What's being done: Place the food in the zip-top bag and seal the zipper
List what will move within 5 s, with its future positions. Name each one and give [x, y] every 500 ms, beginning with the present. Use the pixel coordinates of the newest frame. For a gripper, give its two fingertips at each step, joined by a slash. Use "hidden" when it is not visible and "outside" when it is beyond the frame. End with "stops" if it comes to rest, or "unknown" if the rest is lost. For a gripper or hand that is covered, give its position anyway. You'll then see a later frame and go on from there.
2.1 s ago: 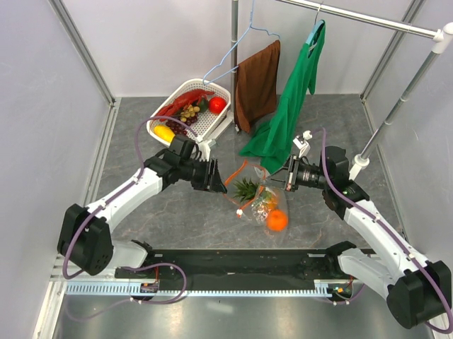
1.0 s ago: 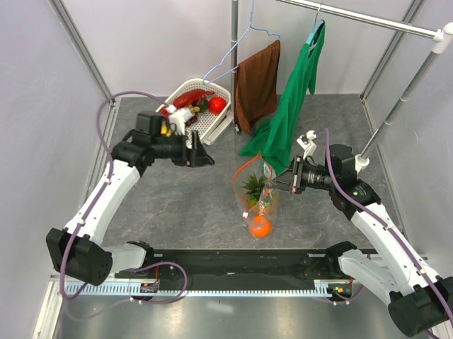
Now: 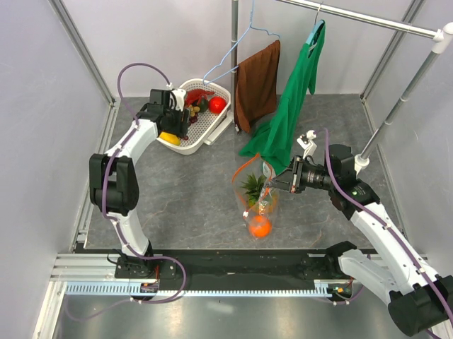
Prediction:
bunch of tan longan fruit: [188, 113] [188, 113] [188, 113] [188, 113] [188, 113] [186, 114] [182, 123] [179, 129] [182, 125] [233, 151] [252, 180]
red toy lobster: [181, 104] [181, 104] [181, 104] [181, 104] [182, 103] [183, 103] [183, 107] [182, 110] [184, 108] [181, 112] [179, 113]
left gripper: [184, 136]/[187, 126] [182, 137]/[184, 127] [179, 136]/[182, 126] [173, 130]/[178, 121] [172, 126]/[178, 116] [174, 121]/[177, 116] [172, 121]/[174, 117] [170, 121]/[172, 119] [173, 121]/[174, 118] [220, 146]/[221, 144] [239, 172]/[240, 170]

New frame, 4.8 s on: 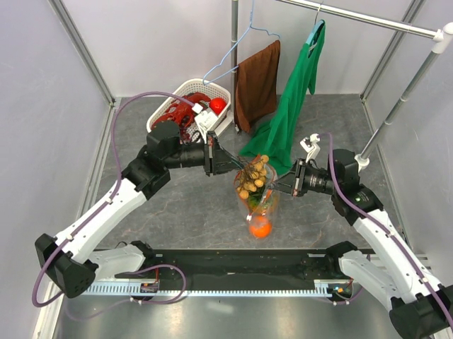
clear zip-top bag with orange zipper: [257, 196] [257, 197] [257, 200] [260, 205] [260, 207] [256, 207] [259, 203] [256, 200] [254, 197] stops
bunch of tan longan fruit: [252, 177] [253, 187] [255, 196] [261, 208] [259, 215] [254, 210] [257, 207] [255, 207] [253, 207] stops
left gripper: [241, 167]/[242, 165] [235, 185]/[235, 182] [235, 195]/[236, 192] [259, 190]/[260, 189] [263, 192]/[267, 191] [251, 194]/[265, 194] [225, 182]/[235, 180] [229, 185]/[236, 183] [233, 189]/[236, 187] [214, 160]/[221, 158] [196, 145]/[203, 141]
right gripper: [269, 184]/[269, 186] [271, 186]/[271, 188] [272, 188]/[272, 190] [273, 191]/[273, 193] [274, 193]/[274, 195] [275, 190]/[275, 192] stops

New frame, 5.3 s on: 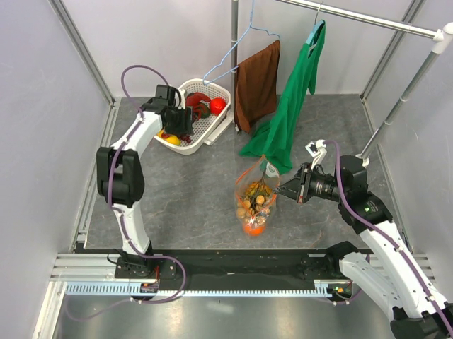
yellow mango: [167, 136] [169, 136] [171, 136] [172, 137] [172, 138] [172, 137] [171, 137] [172, 137] [174, 137] [184, 138] [185, 139]
red toy lobster: [182, 111] [186, 108] [189, 105] [190, 106] [190, 106] [190, 106] [190, 106] [190, 106] [190, 106] stops
left gripper: [186, 138]/[192, 133] [184, 139]/[193, 134] [183, 140]/[194, 136] [180, 138]/[192, 135] [177, 137]/[191, 133] [175, 136]/[189, 132] [174, 135]/[188, 131] [171, 135]/[186, 131] [168, 136]/[185, 131] [172, 134]/[185, 128] [173, 139]/[188, 132]

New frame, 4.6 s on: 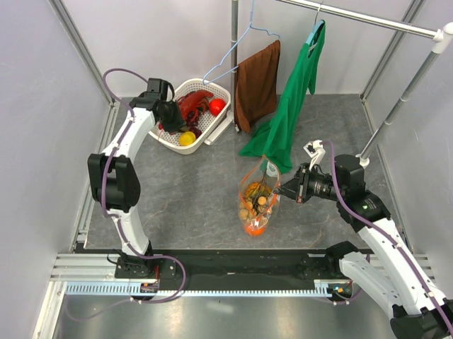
orange fruit: [255, 225] [255, 225] [255, 225] [255, 225] [255, 225] [255, 225] [255, 225] [260, 226] [260, 226] [264, 226] [269, 226]
bunch of tan longan fruit: [254, 203] [254, 203] [254, 203] [254, 203] [254, 203] [254, 204] [253, 204] [254, 205] [255, 204] [260, 203] [265, 204]
yellow mango: [187, 138] [184, 139] [183, 139] [182, 131] [187, 133] [227, 162] [259, 181] [255, 180] [252, 178] [249, 181] [244, 186]
left gripper: [173, 133]/[185, 127] [173, 140]/[189, 133] [173, 142]/[193, 135] [173, 135]/[191, 126] [181, 136]/[196, 129] [221, 168]/[235, 163] [252, 189]/[267, 184] [255, 198]/[268, 188] [230, 207]/[237, 193] [236, 208]/[241, 199] [249, 208]/[254, 202]

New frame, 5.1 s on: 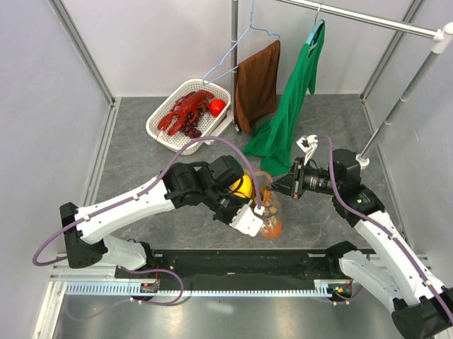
clear zip-top bag with orange zipper: [260, 201] [250, 205] [242, 194] [249, 189] stops
toy pineapple: [258, 198] hidden [235, 202] [237, 195] stops
orange fruit: [270, 227] [264, 217] [261, 204] [260, 205] [260, 206] [259, 206] [261, 205] [264, 202] stops
bunch of tan longan fruit: [265, 206] [257, 212] [254, 195] [257, 186] [258, 186] [257, 186] [258, 186] [257, 190] stops
yellow mango: [242, 188] [228, 205] [224, 195] [228, 185] [229, 184] [230, 184] [229, 184] [228, 190] stops
left gripper: [253, 208]/[258, 202] [250, 214]/[254, 209] [248, 195]/[251, 192] [252, 180]/[255, 178] [253, 180]/[256, 178] [253, 180]/[256, 178] [253, 181]/[256, 179] [255, 190]/[260, 185] [262, 191]/[267, 184] [267, 190]/[271, 185] [268, 190]/[270, 186]
right gripper: [268, 186]/[268, 188] [262, 181]/[262, 184] [280, 164]/[267, 184] [284, 182]/[276, 199] [281, 187]/[273, 201] [274, 179]/[269, 190] [273, 183]/[272, 185] [273, 185]/[272, 187] [273, 186]/[273, 188] [274, 188]/[274, 191] [271, 182]/[267, 193]

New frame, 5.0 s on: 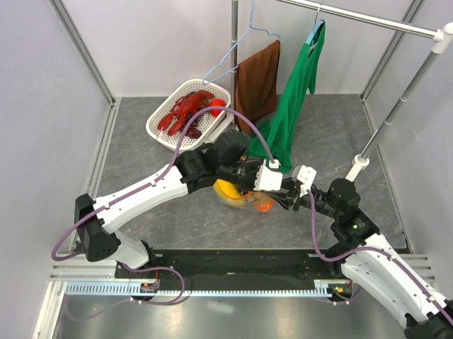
clear zip-top bag with orange zipper: [246, 190] [248, 190] [250, 190] [248, 191] [244, 196] [244, 198] [242, 198] [240, 194] [230, 167] [230, 191] [232, 200]
toy pineapple: [237, 198] [239, 198] [240, 198] [237, 202] [236, 206] [235, 206] [234, 206] [234, 206] [222, 181] stops
orange fruit: [264, 202] [264, 204] [266, 205] [263, 209] [261, 210] [262, 210] [261, 209] [260, 208] [246, 175] stops
bunch of tan longan fruit: [257, 191] [257, 189] [258, 188] [259, 190] [258, 194] [257, 196] [256, 196] [254, 190] [246, 163] [245, 193] [245, 205]
yellow mango: [229, 191] [230, 187] [230, 183] [229, 185] [226, 193] [226, 198] [225, 200] [223, 195] [217, 172] [216, 192] [217, 203]
left gripper: [268, 190]/[270, 186] [263, 182]/[265, 179] [248, 172]/[250, 170] [216, 165]/[219, 163] [205, 174]/[207, 171] [211, 183]/[217, 178] [219, 186]/[226, 180] [228, 177]/[232, 174] [229, 154]/[232, 152] [227, 198]/[230, 196] [220, 202]/[229, 199]
right gripper: [270, 182]/[267, 193] [272, 183]/[270, 189] [274, 183]/[273, 186] [277, 185]/[276, 187] [276, 188]/[276, 190] [274, 189]/[274, 192] [274, 189]/[273, 195] [278, 182]/[271, 200] [283, 175]/[268, 196] [291, 177]/[273, 196] [300, 176]/[279, 193]

